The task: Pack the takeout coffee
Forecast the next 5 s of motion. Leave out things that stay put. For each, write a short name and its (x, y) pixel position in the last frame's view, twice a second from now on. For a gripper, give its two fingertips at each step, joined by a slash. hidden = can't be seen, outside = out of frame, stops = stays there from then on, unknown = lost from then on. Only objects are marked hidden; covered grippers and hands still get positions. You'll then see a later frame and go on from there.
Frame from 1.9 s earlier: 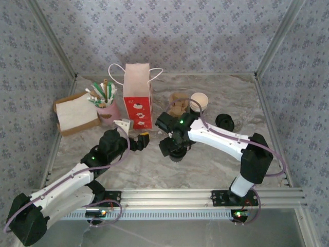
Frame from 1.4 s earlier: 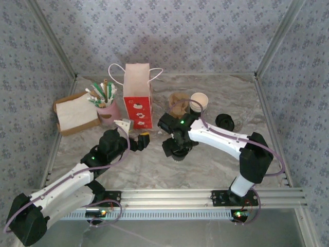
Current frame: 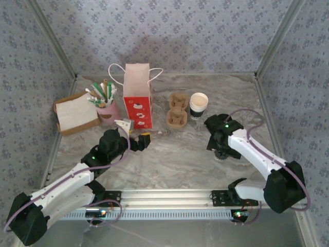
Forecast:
black lidded coffee cup: (223, 150) (235, 152) stops
red paper bag: (138, 96) (138, 96) (138, 96) (138, 96) (138, 96) (138, 96) (138, 96) (136, 100) (130, 117) (134, 128) (136, 130)
robot's left gripper: (133, 129)/(149, 133) (133, 128)/(149, 133) (133, 128)/(148, 133) (119, 124)/(137, 127) (102, 104)/(122, 99) (111, 90)/(124, 87) (118, 92)/(123, 91) (122, 95)/(122, 95) (114, 115)/(114, 115) (117, 132)/(118, 131) (108, 134)/(124, 129)
robot's right gripper: (215, 148)/(234, 154) (227, 148)/(246, 158) (227, 139)/(246, 150) (204, 128)/(225, 133) (185, 133)/(204, 131) (188, 133)/(207, 133) (189, 133)/(207, 134) (189, 134)/(208, 135) (189, 134)/(207, 135) (188, 134)/(206, 135) (190, 130)/(207, 134)

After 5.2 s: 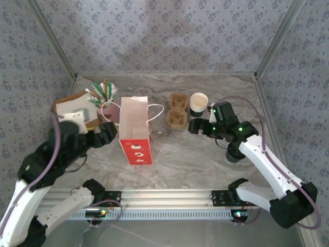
robot's left gripper: (95, 129)/(114, 124) (79, 134)/(100, 127) (81, 141)/(92, 127) (91, 137)/(101, 125) stops
robot's right gripper: (191, 127)/(208, 130) (185, 110)/(200, 113) (175, 106)/(190, 106) (174, 105)/(186, 104) (175, 108)/(185, 108) (175, 108)/(184, 108) (174, 108)/(183, 108) (175, 110)/(183, 109) (175, 110)/(182, 109) (174, 111)/(181, 111) (175, 114)/(182, 114)

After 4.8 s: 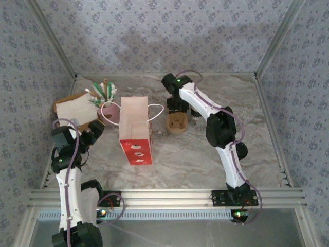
red paper bag: (136, 130) (136, 130) (136, 130) (136, 130) (138, 130) (144, 129) (149, 128) (149, 128) (149, 129) (150, 131) (151, 133)
brown pulp cup carrier: (177, 114) (179, 115) (184, 108) (188, 102) (189, 98) (182, 98) (170, 97) (155, 98) (146, 102) (149, 108) (151, 114)
robot's left gripper: (92, 137)/(101, 124) (92, 137)/(102, 124) (95, 137)/(103, 125) (107, 142)/(116, 132) (115, 151)/(125, 142) (121, 151)/(132, 143) (123, 147)/(135, 139) (105, 133)/(115, 124) (102, 107)/(113, 99) (105, 100)/(115, 93) (113, 100)/(123, 93)
robot's right gripper: (174, 113)/(181, 112) (176, 114)/(183, 114) (176, 108)/(183, 108) (183, 100)/(191, 100) (186, 99)/(194, 99) (180, 99)/(188, 98) (168, 99)/(176, 98) (152, 101)/(160, 99) (141, 103)/(148, 102) (140, 109)/(147, 107) (145, 115)/(152, 113)

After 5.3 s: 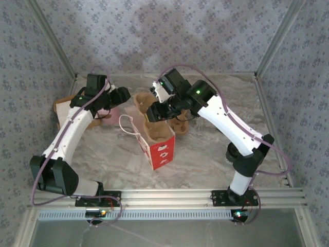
brown pulp cup carrier: (153, 117) (151, 119) (150, 118) (149, 117) (150, 118) (150, 120) (150, 123) (151, 124) (153, 125) (153, 123) (154, 121)
robot's left gripper: (117, 101)/(127, 95) (103, 104)/(114, 96) (107, 119)/(117, 111) (108, 125)/(118, 117) (109, 126)/(119, 118) (112, 125)/(122, 117) stops
robot's right gripper: (149, 119)/(156, 117) (147, 121)/(153, 120) (146, 121)/(153, 119) (146, 119)/(153, 117) (146, 120)/(153, 118) (148, 124)/(154, 121) (147, 127)/(153, 124) (149, 125)/(154, 122) (151, 127)/(156, 124) (152, 127)/(158, 124) (152, 122)/(158, 119)

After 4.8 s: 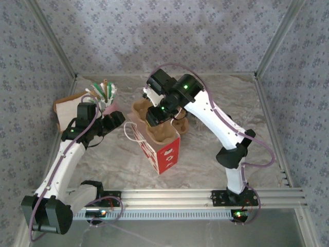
red paper bag: (156, 139) (157, 138) (158, 137) (158, 138) (158, 138) (158, 138) (162, 140) (164, 142) stops
brown pulp cup carrier: (154, 121) (154, 121) (155, 124) (156, 126) (156, 127) (155, 128) (158, 129) (162, 131) (163, 131) (164, 129) (165, 128)
robot's left gripper: (113, 125)/(123, 118) (113, 125)/(123, 118) (113, 126)/(123, 118) (114, 127)/(124, 119) (115, 127)/(125, 120) (116, 132)/(126, 125) (131, 137)/(140, 130) (130, 134)/(139, 127) (121, 121)/(133, 115) (125, 114)/(138, 111) (130, 114)/(143, 112)
robot's right gripper: (152, 123)/(157, 120) (151, 123)/(157, 120) (153, 126)/(158, 123) (155, 128)/(161, 125) (154, 129)/(160, 126) (154, 131)/(159, 128) (155, 131)/(160, 127) (160, 132)/(165, 129) (160, 132)/(165, 129) (162, 129)/(168, 126) (163, 129)/(168, 126)

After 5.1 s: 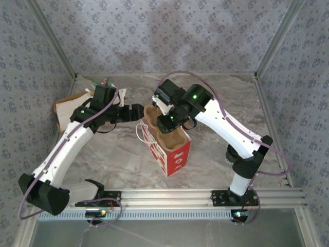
brown pulp cup carrier: (165, 128) (164, 128) (164, 129) (165, 130) (166, 130) (166, 133) (166, 135) (166, 137) (167, 139) stops
robot's left gripper: (132, 115)/(144, 113) (132, 117)/(144, 114) (128, 113)/(140, 109) (129, 113)/(141, 109) (130, 113)/(142, 109) (130, 113)/(141, 109) (124, 112)/(137, 108) (119, 121)/(130, 117) (129, 136)/(140, 133) (138, 138)/(149, 134) (136, 138)/(147, 135)
robot's right gripper: (163, 129)/(168, 126) (163, 129)/(168, 126) (162, 131)/(167, 128) (161, 133)/(166, 130) (165, 131)/(170, 129) (165, 135)/(170, 132) (165, 136)/(170, 133) (165, 137)/(170, 134) stops

